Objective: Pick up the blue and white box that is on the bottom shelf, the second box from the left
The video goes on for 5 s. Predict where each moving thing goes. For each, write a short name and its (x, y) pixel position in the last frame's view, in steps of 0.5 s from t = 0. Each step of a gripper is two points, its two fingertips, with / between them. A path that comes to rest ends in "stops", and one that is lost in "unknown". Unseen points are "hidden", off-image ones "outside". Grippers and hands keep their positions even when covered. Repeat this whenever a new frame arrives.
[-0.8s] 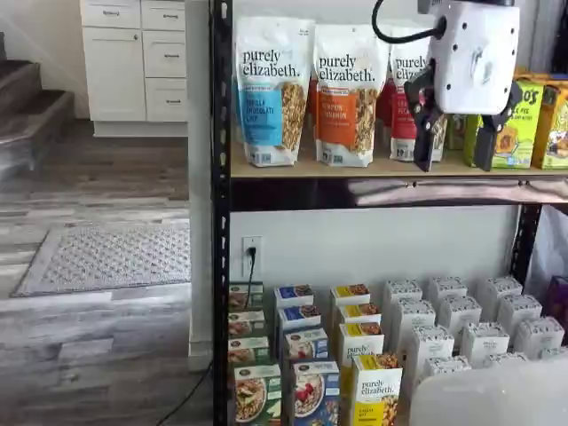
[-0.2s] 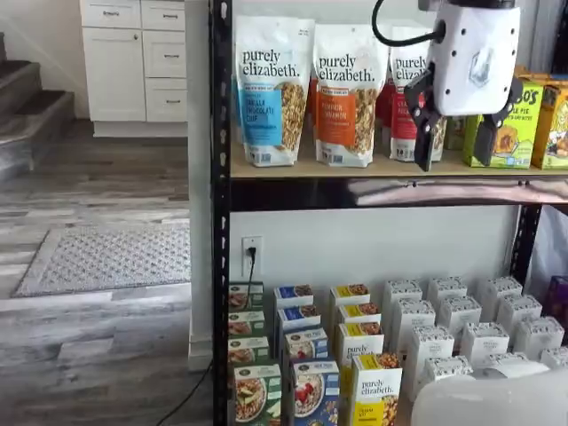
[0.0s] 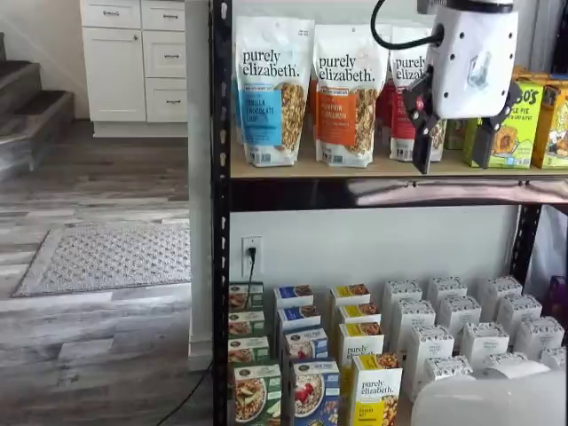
white gripper with black fingers: (423, 172)/(482, 167) (409, 193)/(467, 187) (392, 229)/(447, 225) (381, 259)/(434, 255) (370, 290)/(420, 286) (359, 321)/(406, 319) (346, 347)/(393, 344) (334, 367)/(379, 364) (324, 382)/(368, 379) (317, 395)/(361, 392) (313, 400)/(356, 397)

